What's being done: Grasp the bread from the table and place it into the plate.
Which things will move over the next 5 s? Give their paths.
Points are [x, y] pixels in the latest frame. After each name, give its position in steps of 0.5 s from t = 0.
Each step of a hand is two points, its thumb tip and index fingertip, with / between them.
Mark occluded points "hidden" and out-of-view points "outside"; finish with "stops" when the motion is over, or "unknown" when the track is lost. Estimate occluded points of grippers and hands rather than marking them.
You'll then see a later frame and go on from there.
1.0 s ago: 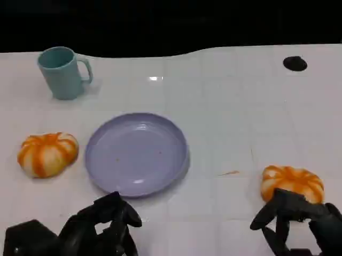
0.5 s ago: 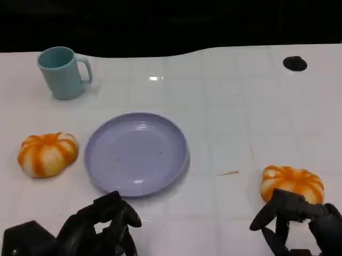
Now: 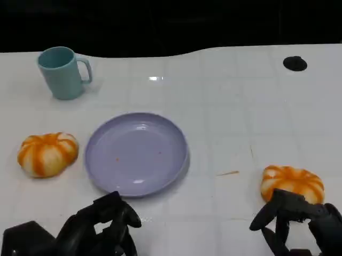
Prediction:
orange striped bread roll: [292, 191] [292, 191] [292, 191] [292, 191] [292, 191] [292, 191] [292, 191] [293, 187] [294, 183] [288, 171] [255, 159]
right robot hand: [263, 228]/[251, 228] [261, 226]/[248, 220] [268, 226]/[252, 204] [289, 228]/[266, 178] [307, 235]/[275, 170] [301, 227]/[270, 167] [297, 227]/[268, 177] [294, 216]/[270, 173] [291, 205]/[272, 170] [284, 192]/[269, 161] [253, 183]/[235, 150]

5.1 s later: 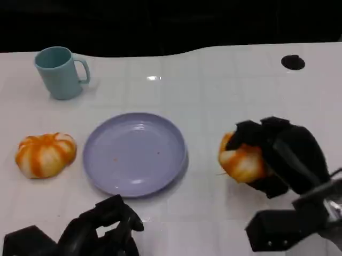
orange striped bread roll: [247, 157] [207, 147] [177, 145] [150, 145] [126, 143] [123, 153] [119, 163] [116, 173] stops
left robot hand: [128, 233]/[142, 229] [127, 233]/[141, 230] [128, 236]/[142, 233] stops
right robot hand: [245, 181]/[227, 148] [205, 170]/[185, 138] [177, 167]/[155, 136] [157, 166]/[132, 131] [147, 162]/[118, 113] [166, 176]/[141, 136] [184, 190]/[164, 159] [203, 205]/[186, 182] [233, 221]/[219, 210] [264, 237]/[251, 237] [271, 235]/[260, 236]

